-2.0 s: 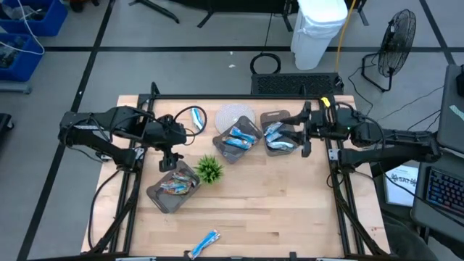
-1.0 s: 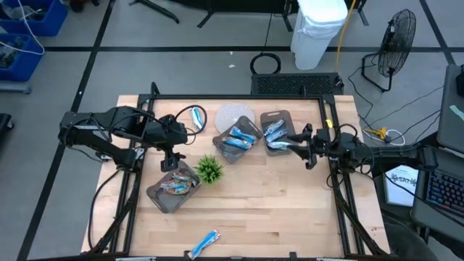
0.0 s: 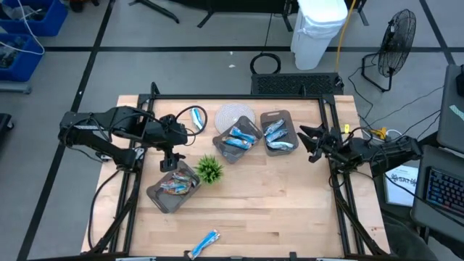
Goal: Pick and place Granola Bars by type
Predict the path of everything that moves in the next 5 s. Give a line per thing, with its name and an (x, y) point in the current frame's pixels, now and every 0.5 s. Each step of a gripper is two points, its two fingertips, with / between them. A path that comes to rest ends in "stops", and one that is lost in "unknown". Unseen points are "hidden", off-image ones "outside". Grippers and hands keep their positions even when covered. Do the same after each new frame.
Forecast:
robot's left gripper: (184, 140)/(185, 156) (198, 119)/(196, 134) (200, 103)/(193, 115) (206, 108)/(197, 116) (199, 118)/(189, 124) (201, 120)/(191, 126) (198, 122)/(194, 125) (198, 118)/(198, 118) (196, 115)/(196, 115) (210, 127)/(210, 127) (230, 134)/(230, 134)

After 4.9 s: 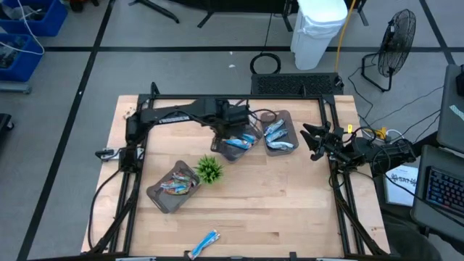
robot's left gripper: (226, 133)/(226, 133) (233, 140)/(233, 140) (232, 146)/(232, 146) (231, 143)/(230, 146) (231, 131)/(232, 142) (215, 124)/(226, 135) (202, 151)/(213, 160) (190, 186)/(201, 197) (186, 219)/(197, 230) (194, 228)/(204, 238) (198, 236)/(208, 246)

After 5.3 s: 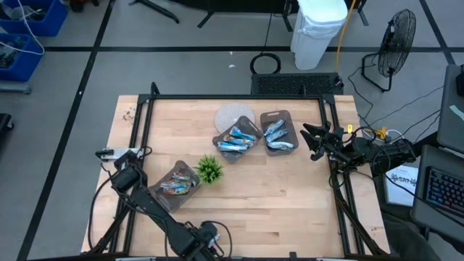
blue-wrapped granola bar: (204, 244) (204, 244) (204, 244) (205, 236) (206, 229) hidden (215, 139) (211, 127) (216, 127) (223, 130) (229, 137)
robot's left gripper: (200, 239)/(209, 249) (204, 239)/(213, 249) (205, 238)/(214, 247) (210, 239)/(212, 241) (209, 232)/(209, 232) (217, 202)/(217, 202) (217, 159)/(217, 160) (214, 129)/(214, 129) (211, 121)/(211, 121) (226, 134)/(225, 134) (232, 141)/(232, 141)

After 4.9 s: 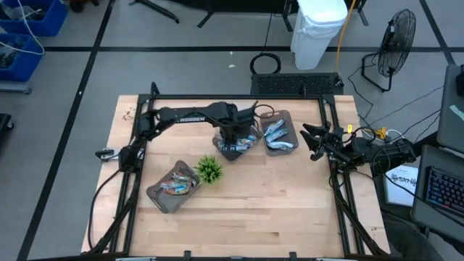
robot's left gripper: (231, 140)/(231, 140) (234, 143)/(234, 143) (234, 140)/(234, 146) (234, 133)/(236, 147) (233, 121)/(235, 139) (230, 114)/(232, 133) (210, 132)/(209, 151) (196, 152)/(190, 170) (187, 157)/(183, 173) (184, 162)/(177, 177) (181, 158)/(176, 174)

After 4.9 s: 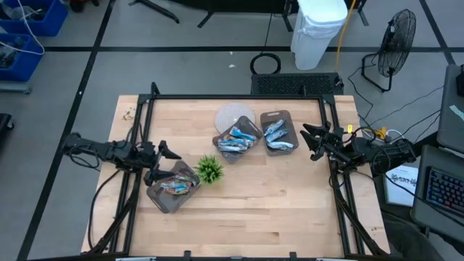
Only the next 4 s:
robot's left gripper: (181, 159)/(176, 175) (180, 162)/(174, 179) (181, 161)/(174, 178) (182, 149)/(181, 160) (182, 141)/(185, 152) (182, 141)/(185, 152) (178, 136)/(181, 150) stops

